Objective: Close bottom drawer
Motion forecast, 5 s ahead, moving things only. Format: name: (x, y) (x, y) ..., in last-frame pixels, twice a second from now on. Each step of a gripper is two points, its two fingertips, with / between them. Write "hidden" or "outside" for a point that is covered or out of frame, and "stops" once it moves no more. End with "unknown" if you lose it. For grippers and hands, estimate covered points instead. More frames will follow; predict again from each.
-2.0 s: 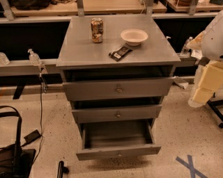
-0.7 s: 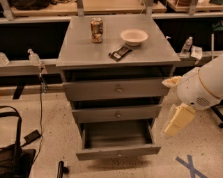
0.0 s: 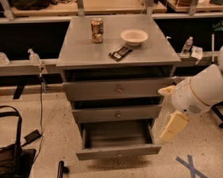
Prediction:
robot gripper: (158, 91)/(160, 142) (152, 109)/(154, 156) (146, 126)/(147, 169) (142, 139)/(143, 177) (140, 144)/(146, 177) (138, 147)/(145, 177) (137, 148)/(144, 177) (134, 152)/(142, 177) (133, 153)/(140, 177) (131, 157)/(138, 177) (132, 163)/(134, 171)

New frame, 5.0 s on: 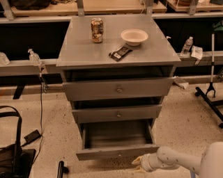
robot gripper: (132, 163)/(134, 171) (133, 163)/(133, 164) (134, 160)/(134, 162) (134, 158)/(134, 160) (134, 156)/(134, 158) (134, 154)/(134, 156) (133, 152)/(134, 154) (132, 150)/(132, 152) (132, 150)/(132, 152) (131, 149)/(131, 151) (130, 148)/(131, 150)

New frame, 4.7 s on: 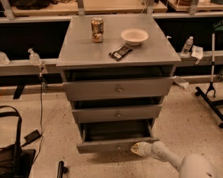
robot gripper: (131, 148)/(131, 150) (130, 148)/(131, 150) (130, 148)/(130, 149) (129, 147)/(130, 149) (129, 147)/(129, 149) (130, 146)/(131, 148) (130, 148)/(130, 150) (128, 150)/(129, 152) (126, 148)/(126, 149) (124, 146)/(124, 148) (125, 144)/(125, 146)

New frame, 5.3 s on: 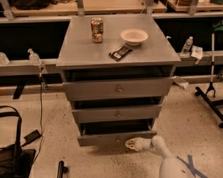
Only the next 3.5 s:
robot gripper: (125, 143)/(125, 145) (127, 147)/(127, 149) (126, 149)/(126, 151) (125, 143)/(126, 144) (125, 140)/(125, 141) (127, 136)/(127, 137) (127, 134)/(127, 136) (129, 132)/(129, 134)

